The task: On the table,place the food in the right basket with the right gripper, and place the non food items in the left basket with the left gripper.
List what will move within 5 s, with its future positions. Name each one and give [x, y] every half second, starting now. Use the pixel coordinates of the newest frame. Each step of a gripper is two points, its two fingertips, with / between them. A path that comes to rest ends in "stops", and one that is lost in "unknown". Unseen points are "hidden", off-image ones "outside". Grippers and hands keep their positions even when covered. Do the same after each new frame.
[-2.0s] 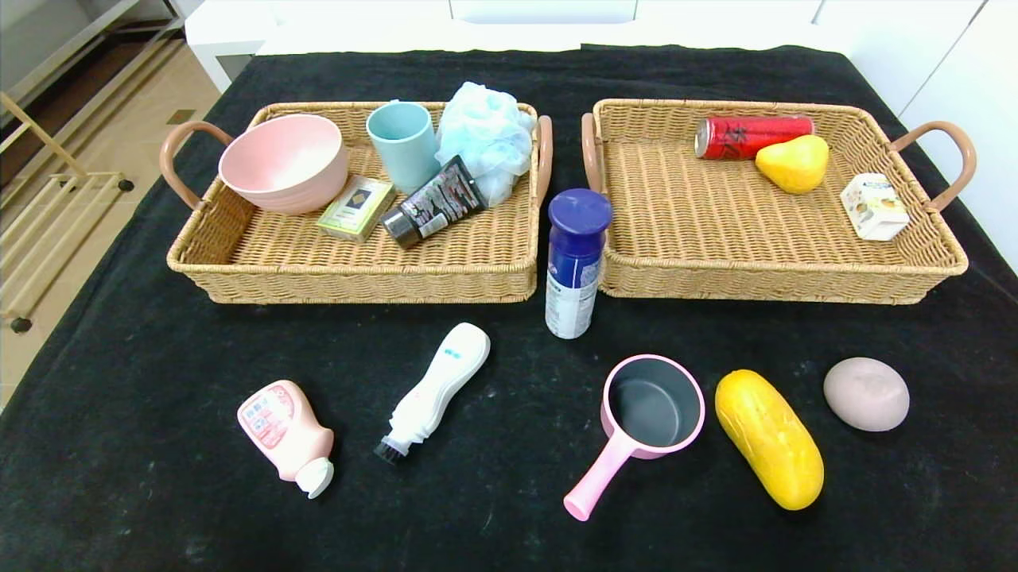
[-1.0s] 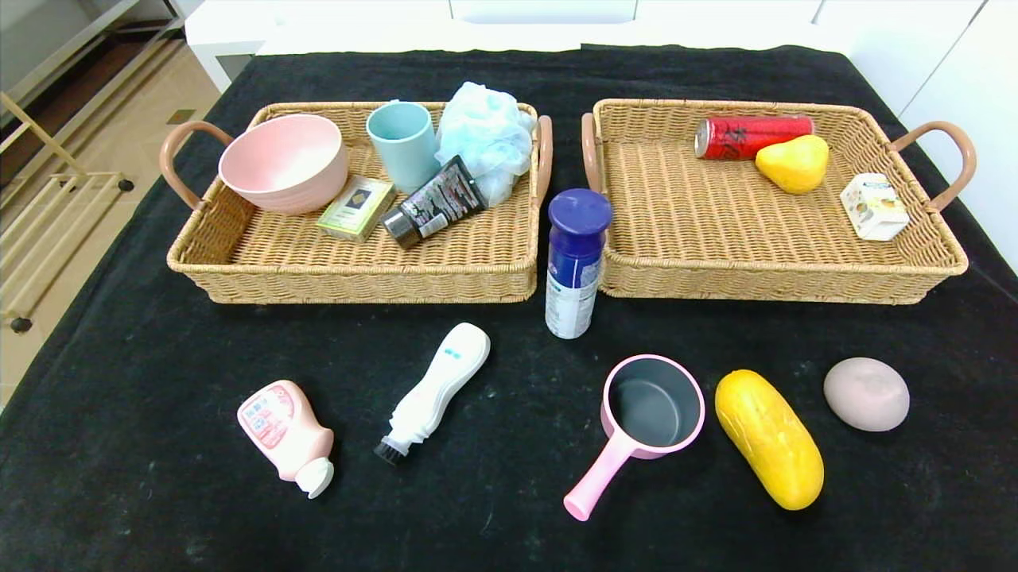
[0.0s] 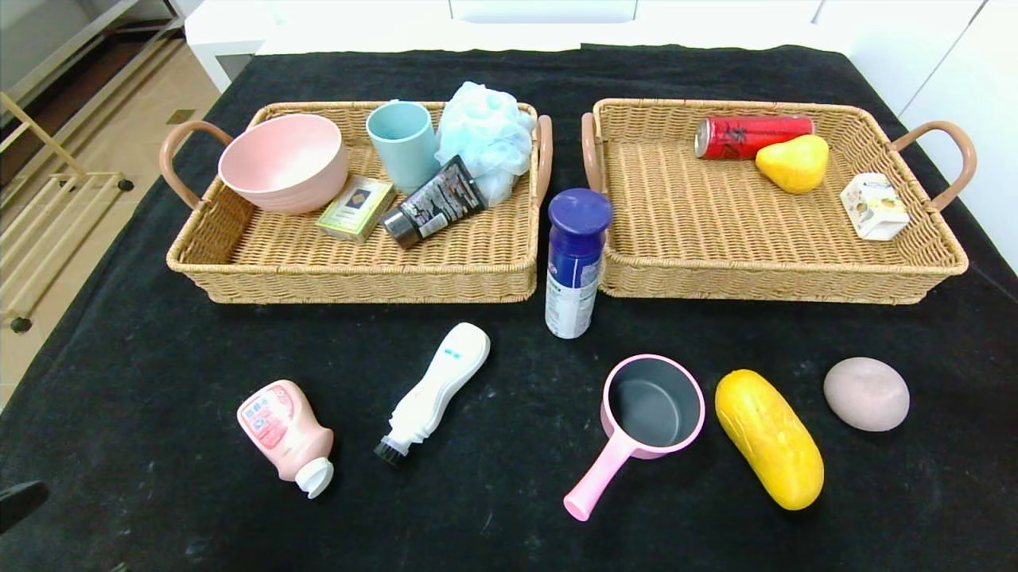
robot's left gripper: [35, 500]/outside [203, 407]/[257, 506] [319, 369]/[381, 466] [331, 380]/[397, 468] [323, 373]/[388, 462] [306, 363]/[372, 447] [304, 364]/[370, 450] stops
robot's right gripper: outside [1014, 422]/outside [915, 429]/[978, 389] [894, 414]/[971, 381] [888, 385]/[974, 362] [900, 352]/[1007, 354] [884, 331]/[992, 341] [856, 335]/[960, 344] [845, 350]/[948, 362] [830, 359]/[928, 381] [828, 372]/[922, 398]

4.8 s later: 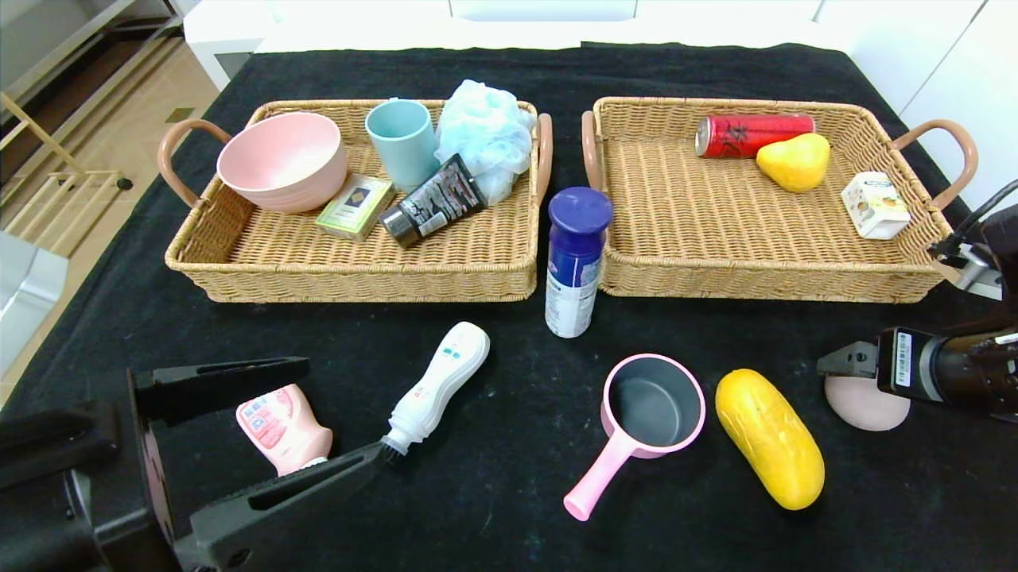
pale pink peach: [867, 394] [867, 394] [869, 394] [871, 394] [890, 380] [909, 359] [904, 266] [835, 201] [791, 184] [765, 181] [755, 199]
robot's right gripper: [829, 366]/[924, 391] [824, 378]/[917, 403] [853, 390]/[881, 397] [859, 399]/[867, 401] [864, 399]/[872, 401] [895, 365]/[903, 367] [895, 270]/[903, 271] [824, 204]/[831, 205] [771, 180]/[777, 181] [751, 181]/[771, 184] [734, 180]/[788, 186]

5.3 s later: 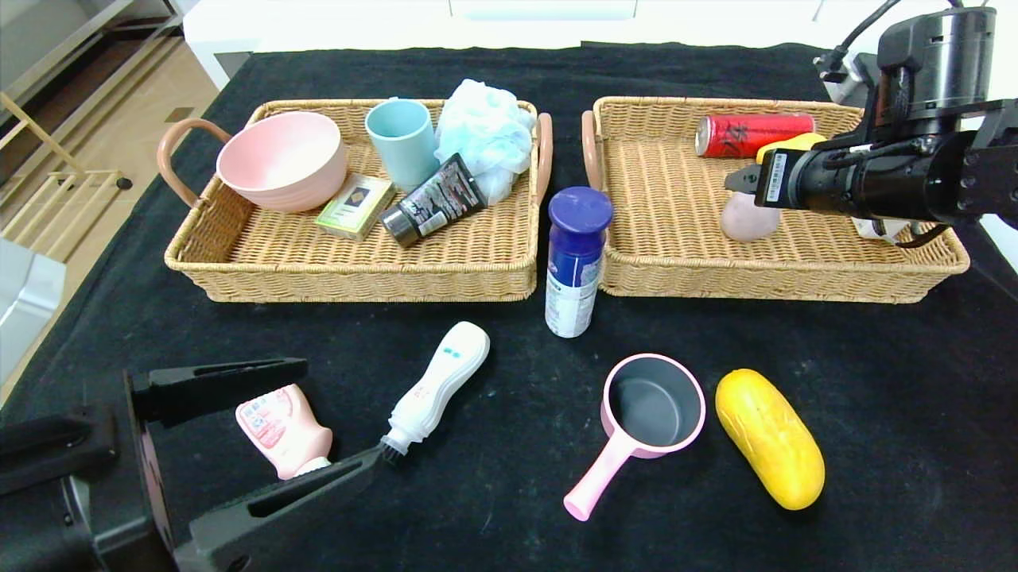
robot's right gripper: [733, 179]/[799, 186] [775, 218]/[859, 217] [808, 360]/[899, 332] [785, 418]/[874, 382] [762, 440]/[848, 401] [737, 430]/[823, 395] [725, 433]/[811, 400] [719, 433]/[803, 401] [721, 433]/[798, 404] [734, 430]/[781, 412] [734, 431]/[780, 414]

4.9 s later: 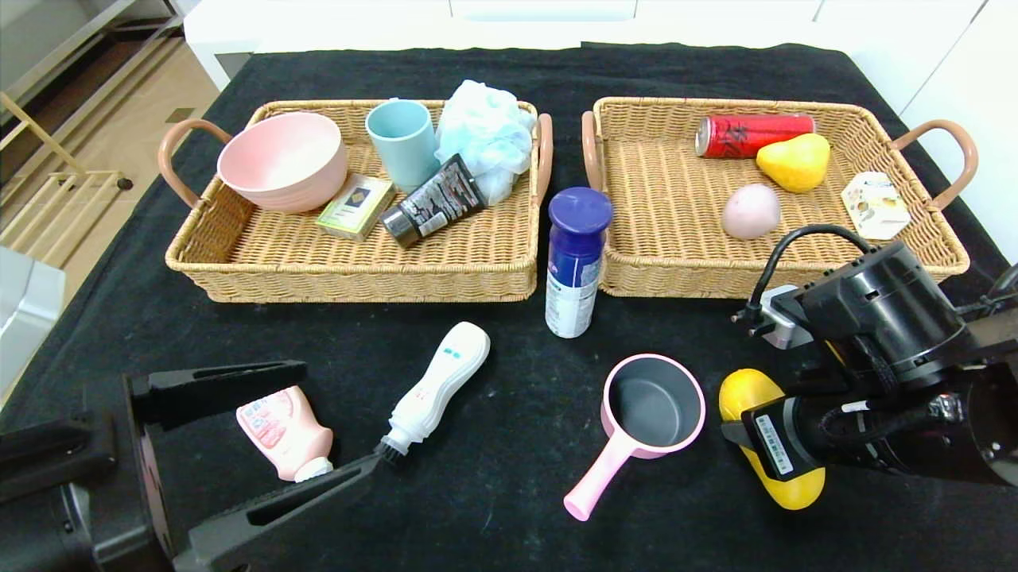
long yellow mango: [773, 439] [774, 437] [796, 395] [829, 276] [791, 195] [738, 174] [712, 166] [704, 176] [680, 210] [672, 214] [669, 216]
robot's right gripper: [734, 431]/[780, 413] [736, 427]/[783, 411] [753, 392]/[802, 379] [791, 266]/[844, 265] [762, 181]/[814, 185] [710, 162]/[757, 167] [688, 152]/[731, 159] [680, 153]/[734, 161] [670, 154]/[739, 164] [672, 172]/[753, 180] [687, 217]/[778, 213]

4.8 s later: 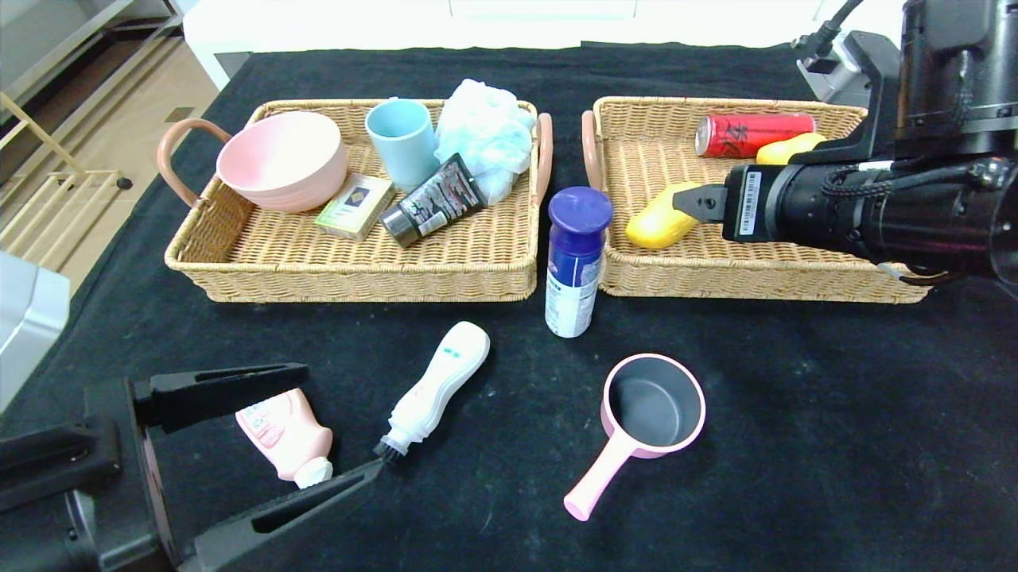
blue and white spray can: [576, 262] [576, 262] [576, 262] [576, 262] [576, 262] [576, 262] [577, 261] [579, 259] [597, 230] [623, 186] [649, 142]
robot's left gripper: [303, 375]/[371, 473] [307, 377]/[374, 475] [303, 373]/[370, 471] [290, 366]/[357, 466] stops
robot's right gripper: [680, 197]/[767, 199] [686, 242]/[777, 232] [626, 307]/[716, 274] [551, 318]/[643, 277] [526, 293]/[619, 261] [525, 272]/[616, 248] [542, 254]/[607, 240] [554, 254]/[596, 245] [556, 252]/[598, 243] [571, 198]/[620, 188] [619, 134]/[668, 129]

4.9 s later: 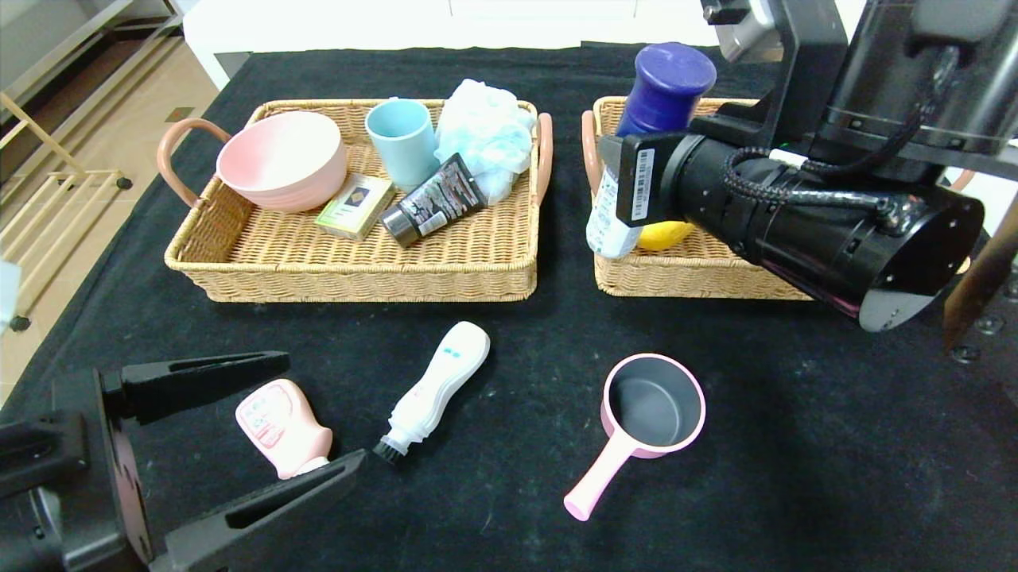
blue and white spray can: [646, 148] [672, 107] [674, 95] [662, 121] [646, 140] stops
robot's right gripper: [613, 142]/[661, 137] [660, 81]/[707, 81] [647, 84]/[689, 84] [640, 111]/[679, 110] [625, 113]/[691, 111] [619, 135]/[705, 128] [668, 190]/[767, 179] [707, 276]/[809, 266] [710, 333]/[812, 335] [682, 377]/[782, 376] [657, 411]/[754, 406]

